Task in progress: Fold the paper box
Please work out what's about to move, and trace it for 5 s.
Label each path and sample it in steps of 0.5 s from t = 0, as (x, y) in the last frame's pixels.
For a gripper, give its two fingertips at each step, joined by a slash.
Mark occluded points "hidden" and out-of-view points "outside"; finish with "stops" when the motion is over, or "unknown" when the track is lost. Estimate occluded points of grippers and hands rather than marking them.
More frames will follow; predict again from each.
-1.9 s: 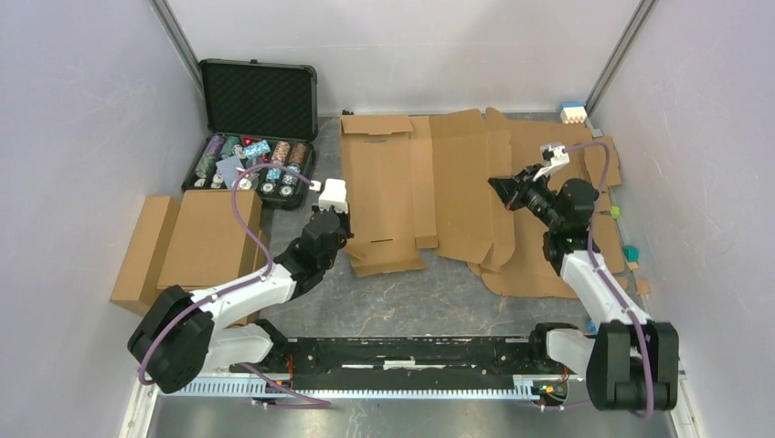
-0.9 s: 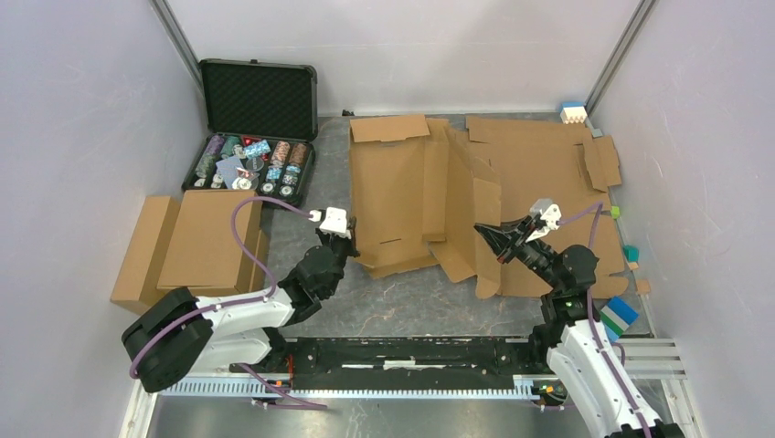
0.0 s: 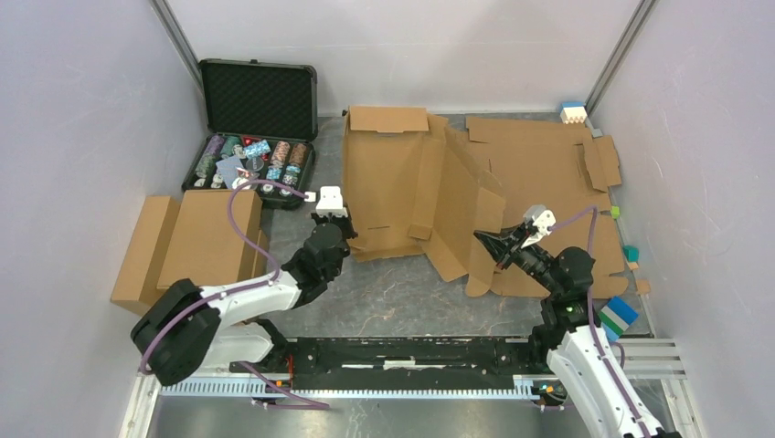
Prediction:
robot's left gripper: (345, 202)/(345, 202) (348, 204)/(348, 204) (347, 202)/(347, 202) (351, 206)/(351, 206) (358, 209)/(358, 209) (367, 213)/(367, 213) (367, 213)/(374, 213) (360, 198)/(376, 199) (350, 186)/(352, 186) (349, 186)/(349, 186) (314, 175)/(346, 176)
robot's right gripper: (474, 231)/(474, 231) (465, 241)/(465, 241) (461, 240)/(461, 240) (466, 239)/(466, 239) (461, 241)/(461, 241) (459, 244)/(459, 244) (466, 243)/(466, 243) (469, 246)/(469, 246) (470, 245)/(470, 245) (473, 247)/(475, 246) (474, 247)/(480, 242)

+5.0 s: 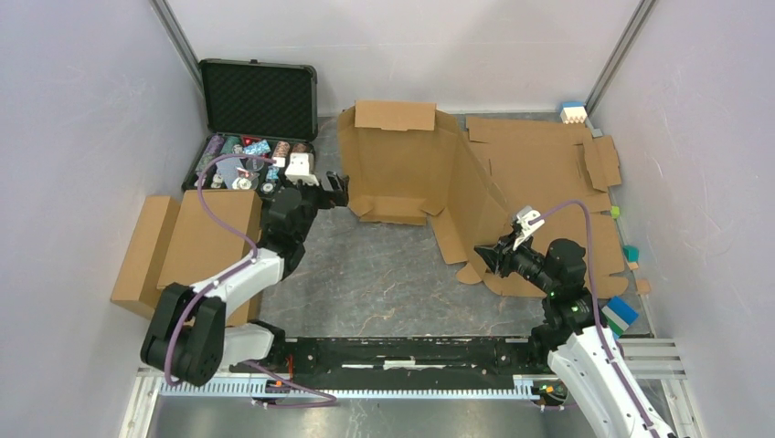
robot's left gripper: (315, 174)/(346, 175) (341, 146)/(358, 150) (352, 158)/(352, 158) (351, 170)/(351, 170) (354, 178)/(354, 178) (359, 182)/(359, 182) (359, 184)/(359, 184) (361, 184)/(361, 184) (353, 186)/(353, 186) (341, 190)/(341, 190) (340, 194)/(349, 194)
robot's right gripper: (474, 247)/(480, 242) (474, 248)/(480, 243) (471, 246)/(471, 246) (469, 247)/(469, 247) (465, 247)/(465, 247) (460, 253)/(460, 253) (469, 248)/(486, 240) (469, 245)/(490, 231) (475, 239)/(496, 225) (472, 242)/(478, 238) (467, 238)/(468, 237)

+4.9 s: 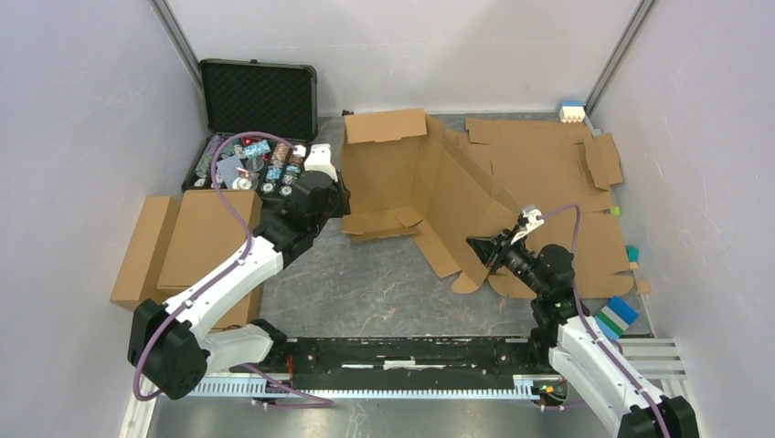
brown cardboard box: (425, 192) (420, 186) (415, 181) (412, 179) (412, 178) (417, 179) (416, 184) stops
robot's left gripper: (341, 192)/(348, 192) (336, 202)/(346, 201) (311, 178)/(340, 174) (322, 152)/(345, 152) (335, 141)/(347, 143) (349, 157)/(349, 157) (355, 173)/(355, 173) (346, 187)/(346, 187) (352, 188)/(352, 188) stops
robot's right gripper: (467, 238)/(468, 237) (468, 238)/(469, 237) (469, 237)/(471, 236) (465, 236)/(467, 234) (464, 237)/(466, 235) (463, 234)/(464, 234) (463, 237)/(464, 236) (452, 244)/(453, 244) (449, 246)/(450, 245) (441, 252)/(442, 251) (453, 249)/(457, 246)

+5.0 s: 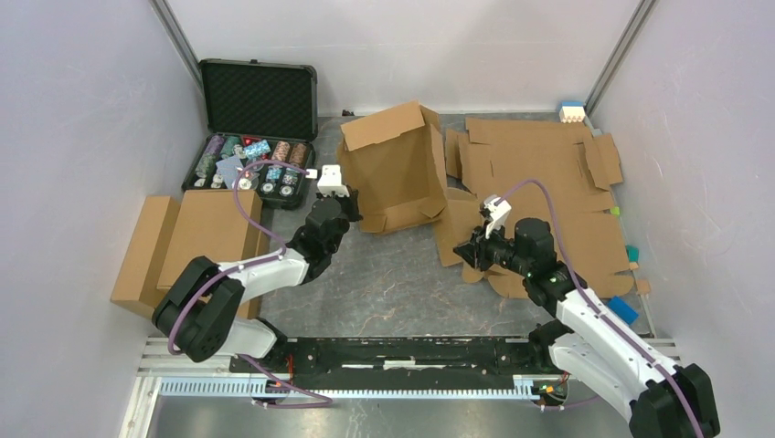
brown cardboard box: (412, 186) (411, 183) (409, 185) (412, 194) (415, 198) (413, 200) (413, 204) (409, 202) (408, 198) stops
robot's left gripper: (357, 190)/(357, 190) (358, 192)/(358, 192) (354, 193)/(354, 193) (357, 194)/(357, 194) (365, 194)/(365, 194) (372, 196)/(372, 196) (376, 196)/(376, 196) (376, 197)/(376, 197) (365, 200)/(365, 200) stops
robot's right gripper: (454, 248)/(457, 246) (449, 241)/(449, 241) (450, 245)/(450, 245) (437, 261)/(437, 261) (432, 265)/(432, 265) (416, 273)/(416, 273) (401, 273)/(401, 273) (389, 270)/(389, 270) (424, 265)/(424, 265) (444, 262)/(445, 262) (449, 265)/(449, 265)

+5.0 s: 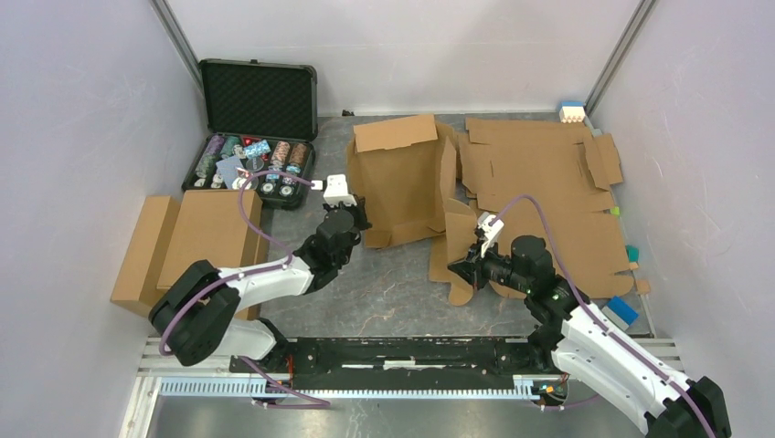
brown cardboard box: (413, 196) (423, 197) (437, 189) (438, 189) (437, 187) (440, 185) (444, 183) (445, 186) (446, 189) (450, 189) (456, 192)
robot's left gripper: (362, 196)/(362, 196) (367, 190)/(367, 190) (378, 190)/(378, 190) (382, 191)/(382, 191) (382, 193)/(386, 194) (390, 199)/(395, 201) (396, 201)/(396, 201) (393, 199)/(393, 199) (391, 204)/(412, 207) (395, 206)/(419, 218) (402, 211)/(425, 225)
robot's right gripper: (448, 266)/(448, 266) (447, 269)/(448, 267) (470, 264)/(481, 261) (459, 255)/(489, 244) (465, 252)/(477, 247) (467, 253)/(469, 252) (460, 257)/(461, 256) (452, 259)/(453, 258) (451, 263)/(452, 263) stops

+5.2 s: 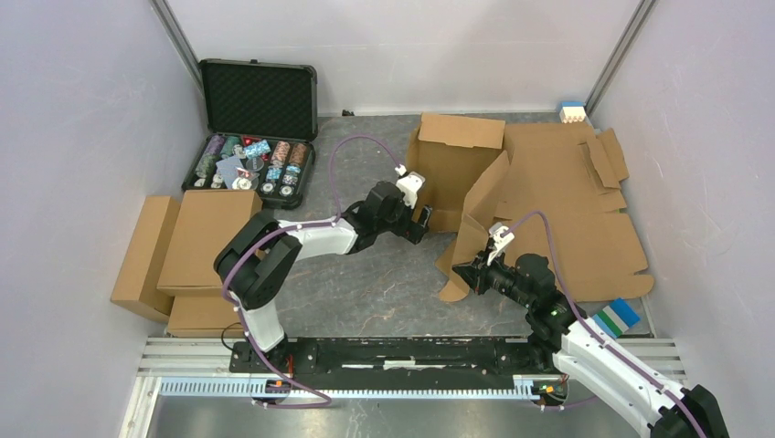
robot's left gripper: (403, 213)/(427, 229) (408, 219)/(431, 236) (405, 225)/(427, 242) (384, 219)/(405, 237) (393, 198)/(411, 218) (406, 204)/(422, 224) (405, 210)/(424, 230) (406, 210)/(426, 229) (405, 210)/(425, 226) (406, 213)/(426, 231) (410, 217)/(428, 237)

